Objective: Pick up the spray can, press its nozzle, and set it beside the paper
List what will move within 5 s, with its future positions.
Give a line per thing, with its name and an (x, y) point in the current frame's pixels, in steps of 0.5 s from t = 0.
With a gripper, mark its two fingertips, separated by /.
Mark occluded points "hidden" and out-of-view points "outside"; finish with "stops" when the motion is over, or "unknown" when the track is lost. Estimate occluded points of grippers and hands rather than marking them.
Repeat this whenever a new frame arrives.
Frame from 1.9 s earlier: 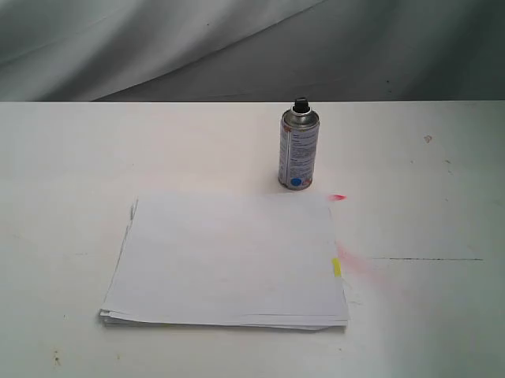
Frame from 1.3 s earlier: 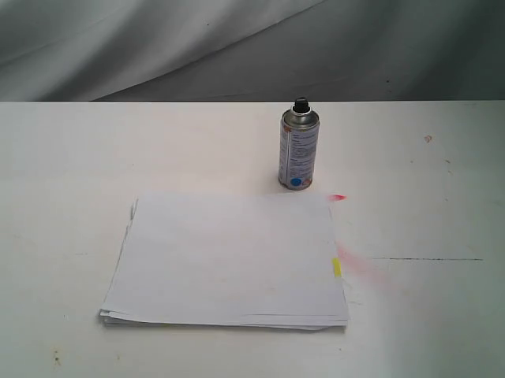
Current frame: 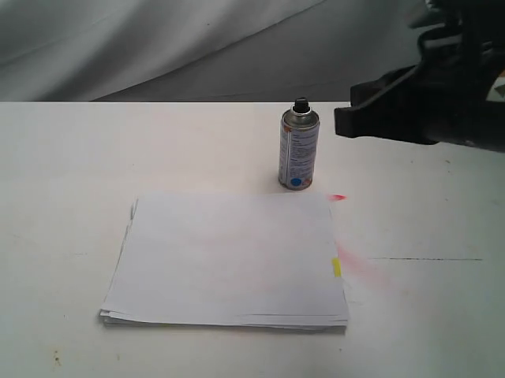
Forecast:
spray can with black nozzle: (298, 147) (298, 147) (298, 147) (298, 147) (298, 147) (298, 147) (298, 147) (299, 147) (307, 124) (320, 87) (368, 126)
right gripper: (353, 93)/(361, 91) (338, 146)/(345, 145) (325, 172)/(333, 171) (305, 176)/(341, 173) (291, 177)/(349, 172) (280, 169)/(338, 165) (270, 150)/(327, 147) (273, 144)/(321, 141) (282, 128)/(327, 120) (294, 98)/(341, 82) (339, 140)/(389, 114)

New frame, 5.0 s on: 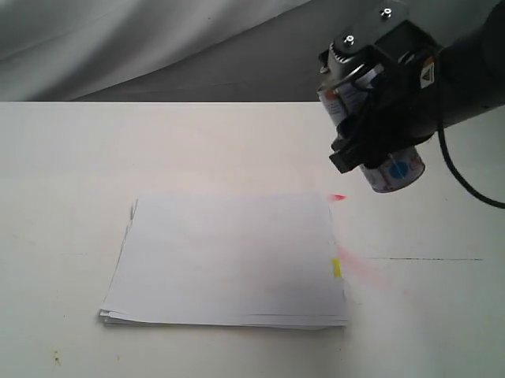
spray can with black nozzle: (368, 126) (311, 130) (289, 158) (277, 174) (280, 172) stops
left gripper: outside outside outside outside outside outside outside (32, 47)/(39, 65) (73, 86)/(76, 100) (122, 131)/(122, 141) (156, 156)/(155, 165)
right gripper: (339, 140)/(389, 114) (287, 154)/(317, 106) (273, 181)/(286, 133) (265, 196)/(268, 148) (267, 194)/(271, 146) stops

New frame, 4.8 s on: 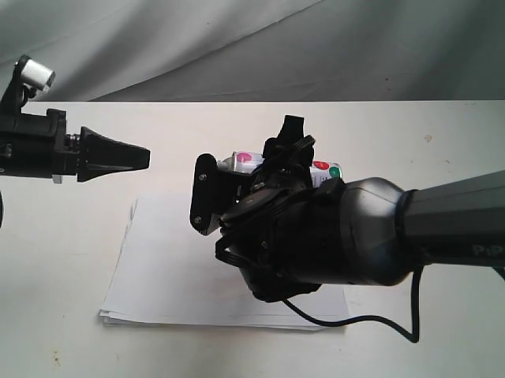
spray can with black nozzle: (281, 170) (281, 170) (281, 170) (281, 170) (281, 170) (287, 171) (296, 173) (296, 173) (286, 174) (279, 175) (278, 179)
left gripper: (149, 154)/(148, 164) (166, 158)/(165, 167) (182, 161)/(181, 170) (197, 166)/(196, 175) (205, 168)/(204, 177) (212, 169)/(211, 178) (222, 174)/(221, 183) (223, 174)/(221, 183) (200, 174)/(198, 184) (161, 157)/(160, 167) (151, 146)/(149, 156)
right gripper: (268, 193)/(271, 143) (268, 193)/(271, 143) (268, 193)/(271, 143) (268, 193)/(271, 143) (268, 193)/(271, 143) (273, 194)/(276, 144) (281, 196)/(285, 146) (281, 196)/(284, 146) (272, 197)/(274, 148) (265, 198)/(267, 149) (263, 200)/(272, 151)

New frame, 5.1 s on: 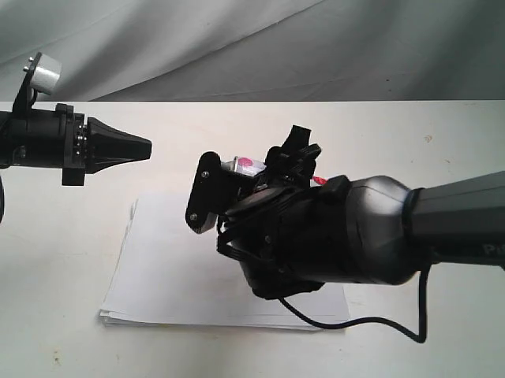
spray can with black nozzle: (278, 180) (325, 72) (347, 83) (357, 76) (346, 87) (339, 121) (338, 135) (337, 147) (339, 150) stops
left gripper: (151, 145)/(149, 155) (151, 146)/(150, 156) (151, 146)/(150, 156) (151, 148)/(150, 158) (151, 150)/(149, 160) (151, 150)/(149, 160) (151, 151)/(149, 161) (151, 151)/(149, 161) (151, 151)/(149, 161) (151, 149)/(150, 160) (136, 92)/(136, 104)
right gripper: (263, 201)/(274, 152) (288, 74)/(345, 60) (313, 90)/(367, 82) (325, 85)/(376, 83) (317, 94)/(364, 96) (312, 125)/(357, 128) (312, 143)/(357, 140) (312, 153)/(357, 148) (313, 156)/(357, 152) (313, 150)/(360, 142) (339, 69)/(390, 56)

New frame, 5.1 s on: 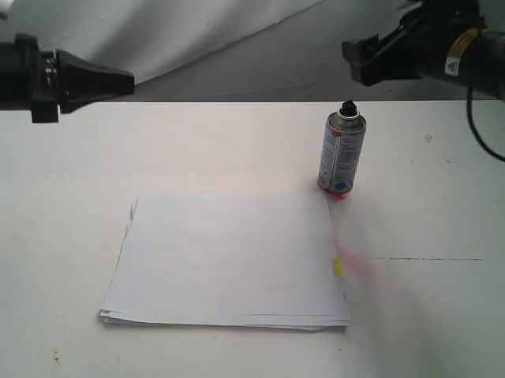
left gripper: (133, 78)/(133, 90) (73, 69)/(80, 91) (45, 115)/(56, 141) (55, 183)/(65, 206) (56, 187)/(67, 211) (57, 188)/(67, 212) (57, 188)/(67, 212) (57, 188)/(67, 212) (57, 189)/(68, 213) outside outside
right gripper: (345, 50)/(397, 35) outside outside outside (500, 206)/(503, 200) outside outside outside outside outside outside

